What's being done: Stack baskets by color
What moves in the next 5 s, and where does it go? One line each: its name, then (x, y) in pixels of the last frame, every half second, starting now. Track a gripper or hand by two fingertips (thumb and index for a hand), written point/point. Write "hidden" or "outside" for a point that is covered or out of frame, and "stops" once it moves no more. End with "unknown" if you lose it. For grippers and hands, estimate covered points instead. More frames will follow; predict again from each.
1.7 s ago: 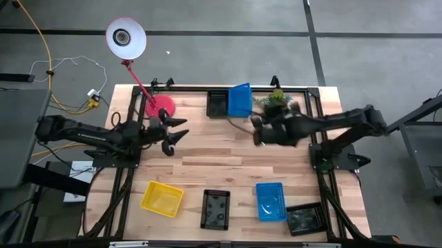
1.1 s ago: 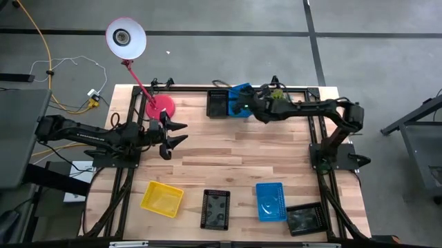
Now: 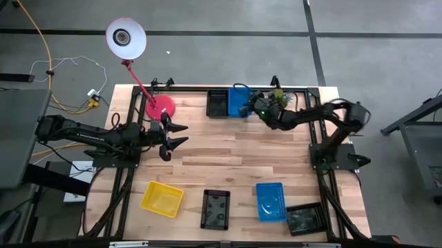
blue plastic basket: (271, 202) (271, 202) (271, 202) (271, 202) (266, 198) (260, 193) (256, 161) (252, 129) (247, 107) (243, 100) (240, 97)
robot's left gripper: (188, 128)/(188, 138) (189, 129)/(189, 138) (189, 129)/(189, 138) (189, 129)/(189, 138) (189, 129)/(189, 139) (189, 129)/(189, 139) (189, 130)/(190, 139) (189, 130)/(190, 140) (189, 130)/(190, 139) (189, 127)/(190, 138) (197, 129)/(197, 139)
robot's right gripper: (247, 96)/(247, 96) (247, 148)/(247, 147) (265, 179)/(266, 170) (267, 188)/(268, 179) (269, 190)/(269, 180) (258, 176)/(258, 176) (249, 121)/(249, 121) (258, 96)/(258, 96) (254, 89)/(254, 89) (248, 81)/(248, 81) (245, 83)/(245, 83)

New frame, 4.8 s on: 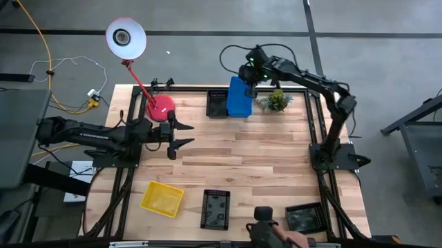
hand on the right: (272, 236)/(274, 225) (268, 235)/(271, 225) (263, 234)/(269, 225) outside outside outside outside outside outside outside outside
robot's left gripper: (194, 129)/(194, 139) (198, 130)/(198, 139) (198, 129)/(198, 139) (198, 129)/(198, 139) (198, 129)/(198, 139) (198, 127)/(198, 137) (198, 126)/(198, 136) (198, 126)/(198, 136) (211, 128)/(213, 137) (213, 117)/(214, 126) (215, 134)/(213, 142)
robot's right gripper: (243, 81)/(243, 81) (244, 86)/(244, 86) (243, 90)/(242, 88) (249, 94)/(250, 87) (255, 114)/(255, 114) (255, 129)/(255, 128) (255, 132)/(255, 131) (258, 139)/(258, 139) stops

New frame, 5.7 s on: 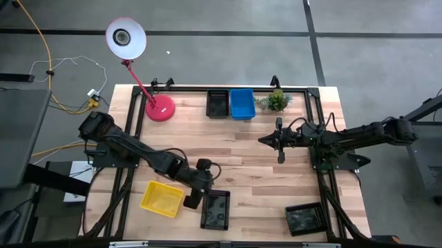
black plastic basket: (215, 209) (215, 209) (215, 209) (215, 209) (212, 198) (216, 151) (222, 99) (220, 101) (220, 102) (220, 105) (220, 107)
hand on the left: outside outside outside outside outside outside (179, 242)/(173, 234) (184, 231)/(180, 221) (183, 227)/(179, 217) (185, 224)/(182, 215) (185, 223)/(182, 214)
robot's left gripper: (213, 184)/(210, 194) (219, 185)/(216, 195) (215, 185)/(212, 194) (212, 186)/(210, 192) (210, 179)/(210, 180) (211, 138)/(211, 138) (213, 83)/(213, 83) (214, 86)/(214, 86) (214, 87)/(214, 87) (215, 91)/(215, 91) (215, 92)/(215, 92)

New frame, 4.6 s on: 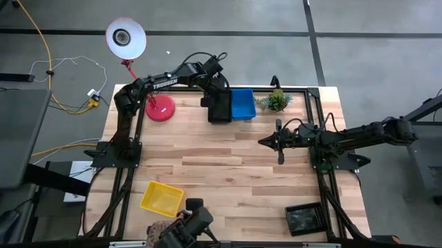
robot's left gripper: (215, 91)/(215, 91) (215, 92)/(215, 92) (214, 88)/(214, 93) (220, 78)/(222, 86) (233, 96)/(234, 103) (216, 131)/(215, 140) (208, 134)/(207, 142) stops
robot's right gripper: (258, 142)/(258, 142) (258, 140)/(258, 140) (258, 140)/(258, 140) (258, 139)/(258, 139) (258, 140)/(258, 140) (258, 142)/(258, 142) (262, 153)/(261, 152) (267, 181)/(267, 173) (278, 208)/(280, 204) (288, 228)/(293, 226) (286, 219)/(292, 217)

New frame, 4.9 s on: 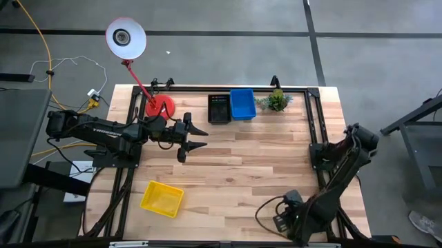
black plastic basket: (307, 219) (297, 213) (288, 208) (279, 202) (242, 161) (227, 118) (218, 101) (221, 102) (222, 103) stops
robot's left gripper: (208, 135)/(207, 144) (208, 135)/(207, 143) (208, 135)/(207, 144) (208, 134)/(207, 143) (197, 128)/(197, 137) (195, 125)/(196, 134) stops
robot's right gripper: (286, 219)/(292, 216) (282, 222)/(288, 219) (285, 219)/(290, 217) (268, 213)/(268, 213) (237, 177)/(237, 177) (225, 136)/(225, 136) (215, 117)/(215, 117) (219, 118)/(219, 118) stops

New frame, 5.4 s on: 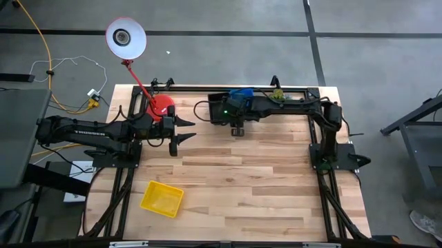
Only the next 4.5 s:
robot's left gripper: (195, 125)/(196, 133) (195, 127)/(196, 136) (195, 127)/(196, 135) (200, 125)/(201, 134) (194, 115)/(196, 122) (179, 127)/(179, 128) (176, 133)/(176, 133) stops
robot's right gripper: (232, 120)/(232, 113) (246, 129)/(246, 125) (255, 134)/(255, 134) (259, 134)/(259, 134) (265, 133)/(265, 133) (270, 132)/(270, 132) (281, 127)/(281, 127) (283, 126)/(283, 126) (279, 129)/(279, 129) (277, 133)/(277, 133)

